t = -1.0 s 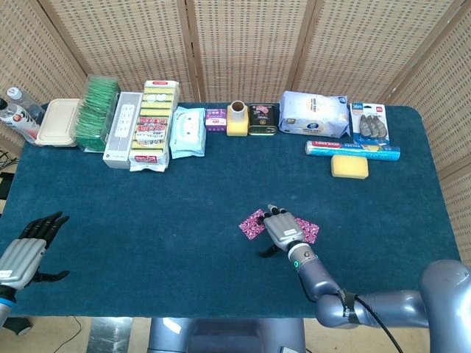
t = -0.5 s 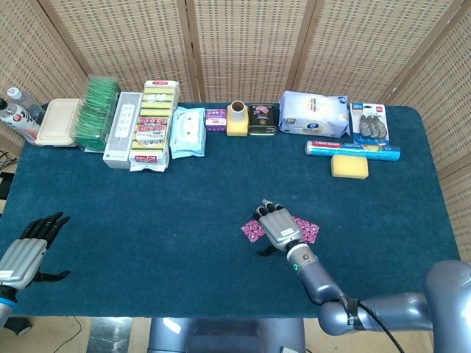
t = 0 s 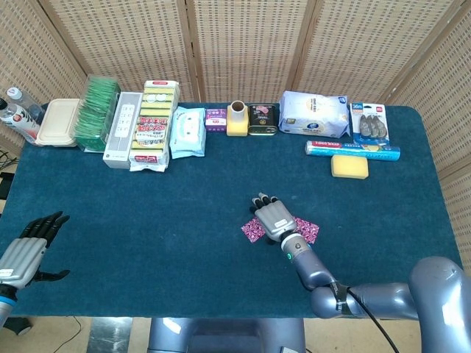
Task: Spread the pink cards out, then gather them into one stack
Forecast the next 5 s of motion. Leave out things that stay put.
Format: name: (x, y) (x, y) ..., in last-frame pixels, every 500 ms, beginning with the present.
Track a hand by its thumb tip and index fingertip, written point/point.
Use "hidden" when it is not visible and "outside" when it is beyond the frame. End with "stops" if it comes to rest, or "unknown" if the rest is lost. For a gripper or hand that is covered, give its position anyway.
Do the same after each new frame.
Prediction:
pink patterned card: (256, 227) (256, 227) (256, 227) (256, 227) (256, 227) (256, 228) (259, 229) (270, 225) (285, 222) (291, 224) (293, 226)
right robot hand: (266, 241)/(251, 210) (263, 242)/(247, 214) (263, 242)/(247, 215) (263, 241)/(247, 214) (263, 241)/(247, 214) (263, 242)/(247, 215) (264, 242)/(248, 215) (272, 237)/(259, 210) (284, 233)/(279, 205) (286, 235)/(289, 206) (288, 236)/(292, 209)

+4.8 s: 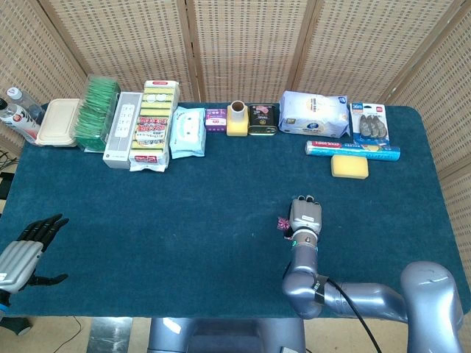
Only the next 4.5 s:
right robot hand: (287, 236)/(291, 208) (288, 237)/(294, 210) (293, 238)/(298, 213) (297, 239)/(301, 213) (295, 241)/(300, 213) (290, 237)/(296, 208) (288, 229)/(293, 201) (286, 228)/(291, 195) (290, 226)/(289, 183) (302, 224)/(296, 179)

